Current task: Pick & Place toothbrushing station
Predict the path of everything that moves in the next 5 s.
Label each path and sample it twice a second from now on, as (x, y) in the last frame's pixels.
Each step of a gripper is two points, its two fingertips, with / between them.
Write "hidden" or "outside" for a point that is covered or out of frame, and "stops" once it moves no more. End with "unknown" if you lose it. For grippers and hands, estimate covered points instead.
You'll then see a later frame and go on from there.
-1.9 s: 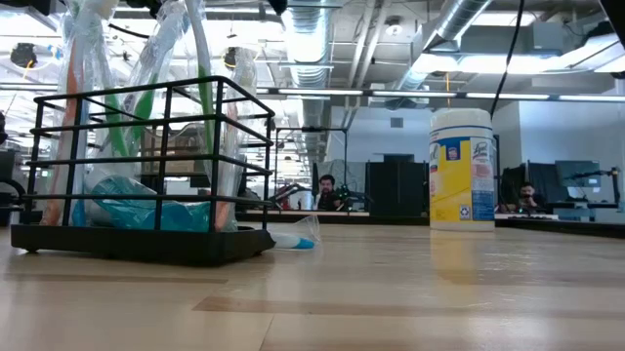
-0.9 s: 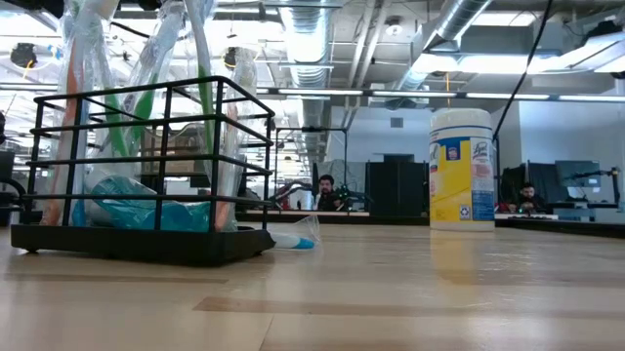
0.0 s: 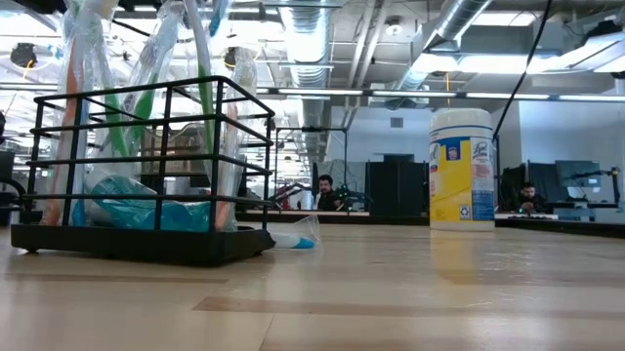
wrapped blue toothbrush: (218, 17) (228, 18) (234, 22) (259, 19) (264, 17) (270, 19) (259, 31) (254, 42) (251, 53) (261, 59) (259, 80)
robot's right gripper: outside outside outside outside outside outside outside outside outside outside (240, 15)/(241, 17)

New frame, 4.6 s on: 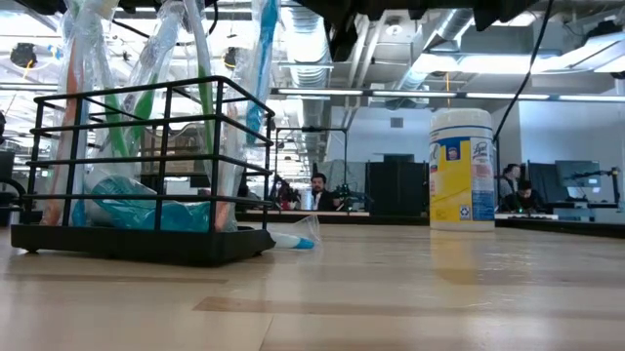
wrapped blue toothbrush: (263, 60) (258, 85) (254, 109) (246, 119) (251, 123) stops
robot's right gripper: outside (240, 17)/(240, 19) (242, 31)/(243, 36) (232, 55)/(233, 59) (240, 70)/(241, 75) (241, 40)/(243, 56) (257, 20)/(259, 43) (295, 4)/(294, 25) (317, 61)/(318, 77) (321, 131)/(322, 143) (317, 180)/(319, 190)

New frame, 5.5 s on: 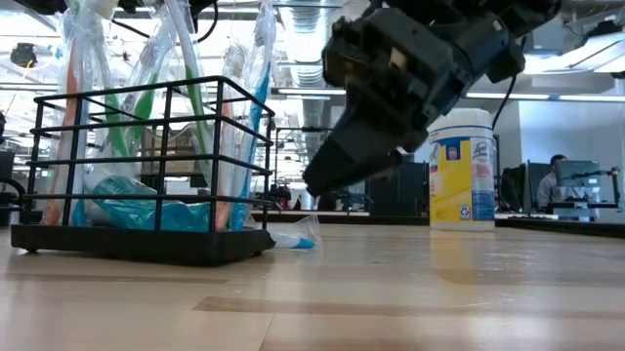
wrapped blue toothbrush: (273, 239) (273, 239) (272, 240) (272, 239) (277, 225) (290, 191) (302, 124) (307, 47) hidden hidden hidden
robot's right gripper: (307, 183)/(310, 194) (297, 203)/(301, 212) (292, 235)/(298, 241) (299, 242)/(304, 244) (308, 248)/(308, 248) (323, 214)/(323, 214) (346, 133)/(346, 133) (357, 62)/(358, 62) outside outside outside

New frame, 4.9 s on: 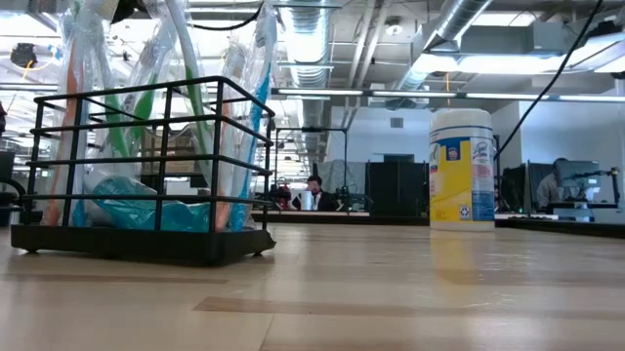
wrapped blue toothbrush: hidden hidden hidden hidden hidden hidden hidden hidden (233, 17) (230, 36) (221, 56)

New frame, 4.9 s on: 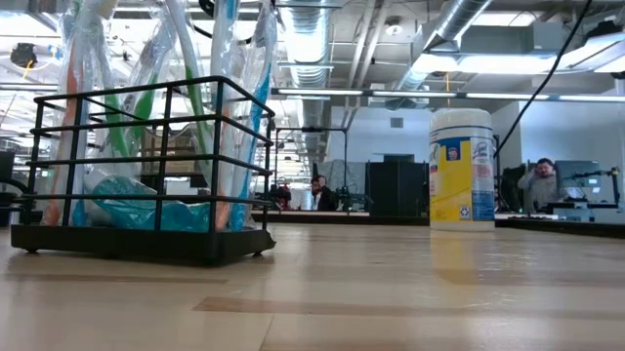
wrapped blue toothbrush: (224, 54) (213, 66) (226, 76) (226, 78) (226, 83) (224, 85) (222, 91) (218, 109) (217, 113) (223, 115) (225, 115)
robot's right gripper: outside outside outside outside outside outside outside outside outside outside (344, 28)/(351, 36)

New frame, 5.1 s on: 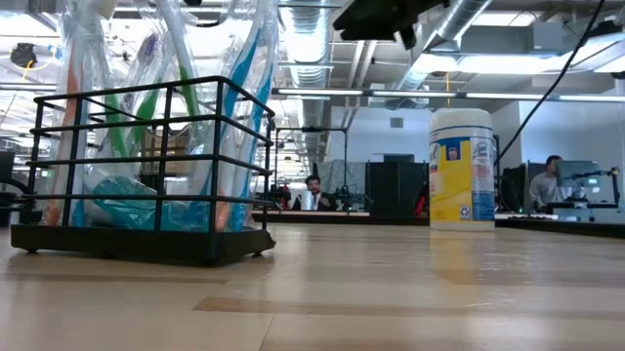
robot's left gripper: outside outside (241, 18)/(244, 15) (236, 36)/(239, 35) stops
robot's right gripper: (335, 27)/(341, 36) (319, 30)/(323, 39) (273, 83)/(277, 90) (248, 112)/(250, 120) (224, 127)/(227, 133) (222, 181)/(225, 185) (214, 186)/(217, 190) (213, 194)/(216, 197) (212, 216)/(216, 218) (225, 232)/(225, 232) (236, 217)/(236, 217)

